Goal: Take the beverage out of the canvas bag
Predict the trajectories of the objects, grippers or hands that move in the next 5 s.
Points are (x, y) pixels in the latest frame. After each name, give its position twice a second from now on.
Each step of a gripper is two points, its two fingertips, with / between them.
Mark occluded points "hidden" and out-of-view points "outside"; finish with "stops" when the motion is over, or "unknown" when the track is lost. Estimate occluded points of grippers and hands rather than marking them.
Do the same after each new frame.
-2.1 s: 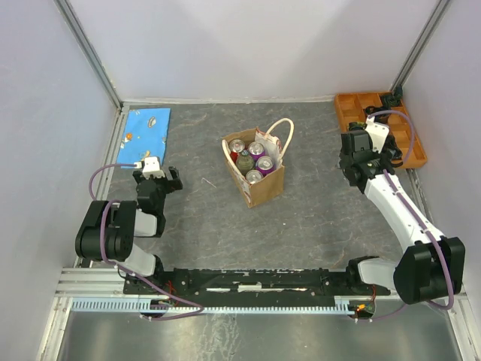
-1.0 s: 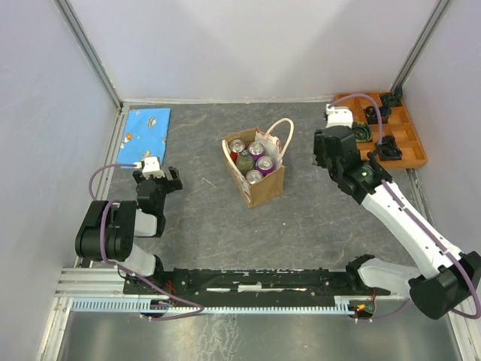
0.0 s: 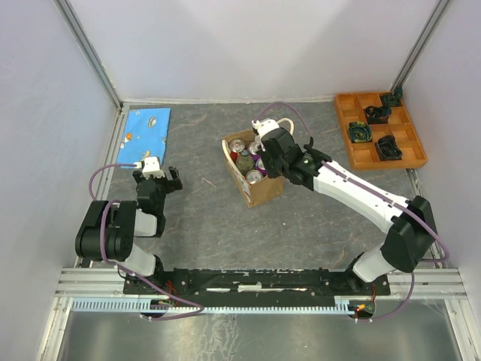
robot's right gripper: (268, 166)/(270, 165) (261, 176)/(266, 173) (264, 183)/(278, 175) (254, 184)/(270, 174) (250, 186)/(265, 176) (246, 187)/(260, 177) (245, 187)/(260, 178) (242, 187)/(257, 178) (242, 185)/(257, 176) (245, 181)/(260, 172) (249, 169)/(265, 160)

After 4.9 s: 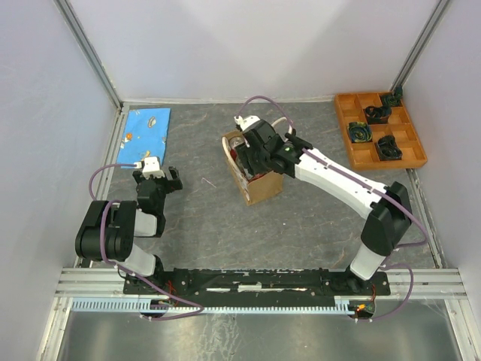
red cola can: (256, 172) (261, 165) (266, 151) hidden (328, 156) (321, 147) (316, 148) (317, 149) (317, 149) (317, 149) hidden
robot's right gripper: (248, 169)/(265, 160) (250, 158)/(268, 149) (255, 143)/(273, 134) (303, 98)/(326, 96) (326, 139)/(345, 141) (317, 135)/(334, 136) (311, 140)/(328, 141) (312, 143)/(336, 144) (316, 111)/(338, 110) (267, 141)/(286, 131) (254, 169)/(271, 155)

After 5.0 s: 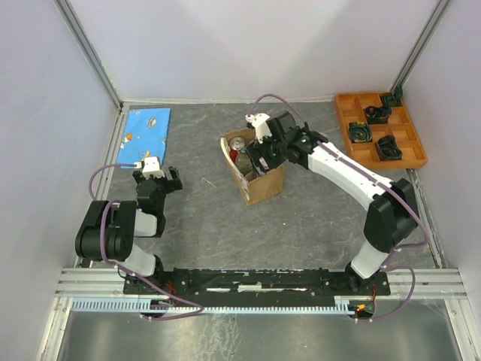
purple soda can: (263, 167) (263, 167) (263, 167) (265, 158) (279, 128) hidden hidden (323, 169) stops
robot's right gripper: (254, 170)/(271, 156) (253, 172)/(271, 158) (257, 170)/(270, 160) (258, 168)/(271, 158) (277, 117)/(297, 108) (329, 122)/(352, 119) (323, 157)/(343, 156) (316, 163)/(335, 164) (312, 164)/(334, 166) (315, 152)/(340, 155) (282, 129)/(303, 123)

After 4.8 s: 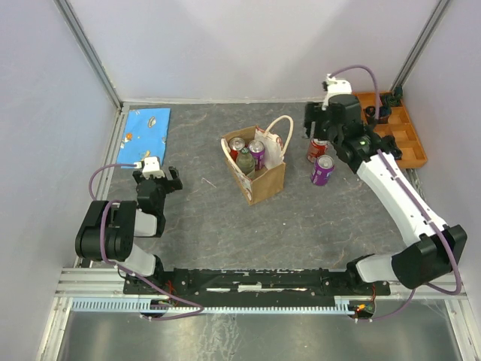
clear glass bottle: (245, 162) (245, 162) (245, 162) (245, 162) (246, 162) (246, 161) (245, 146) hidden hidden (302, 133) (297, 148)
robot's right gripper: (303, 125)/(326, 124) (260, 142)/(277, 134) (242, 151)/(254, 142) (239, 155)/(249, 148) (239, 154)/(246, 149) (240, 150)/(245, 147) (239, 135)/(244, 131) (279, 86)/(287, 82) (308, 90)/(316, 88) (294, 115)/(301, 113) (292, 130)/(299, 127)

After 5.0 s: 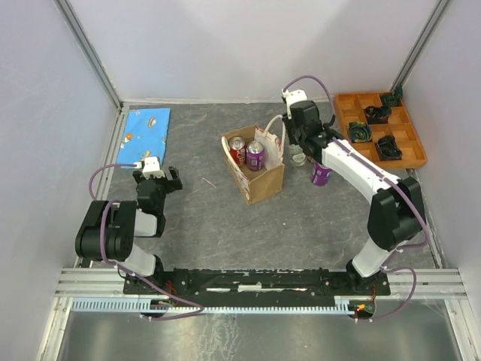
brown canvas bag: (255, 164) (255, 164) (255, 164) (255, 164) (255, 164) (255, 164) (255, 164) (255, 164) (254, 164) (243, 164) (235, 164)
purple soda can: (255, 156) (255, 156) (255, 156) (255, 156) (255, 156) (255, 156) (255, 156) (255, 156) (254, 156) (245, 157) (240, 160)
red cola can: (238, 151) (238, 151) (238, 151) (238, 151) (238, 151) (238, 151) (238, 151) (237, 151) (237, 151) (227, 151) (222, 152)
robot's right gripper: (293, 132)/(299, 129) (295, 134)/(302, 133) (287, 133)/(303, 130) (296, 120)/(318, 118) (282, 91)/(306, 84) (251, 135)/(270, 125) (247, 150)/(267, 139) (247, 157)/(267, 146) (246, 156)/(260, 148) (239, 156)/(253, 148) (228, 163)/(241, 153)

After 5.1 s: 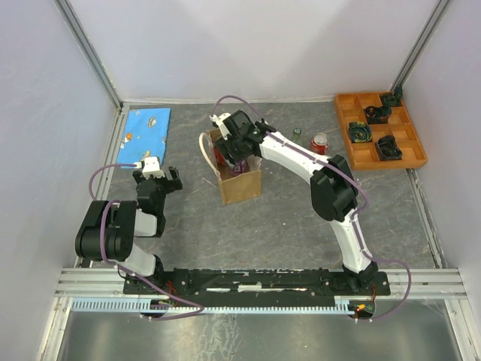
purple soda can: (239, 161) (252, 117) hidden hidden (295, 174) stops
robot's right gripper: (230, 162)/(243, 152) (246, 114)/(264, 101) (287, 132)/(308, 123) (294, 163)/(313, 157) (287, 171)/(304, 166) (283, 172)/(304, 168) (285, 151)/(310, 146) (268, 112)/(295, 105) (226, 138)/(247, 125) (218, 147)/(238, 135) (214, 149)/(234, 138)

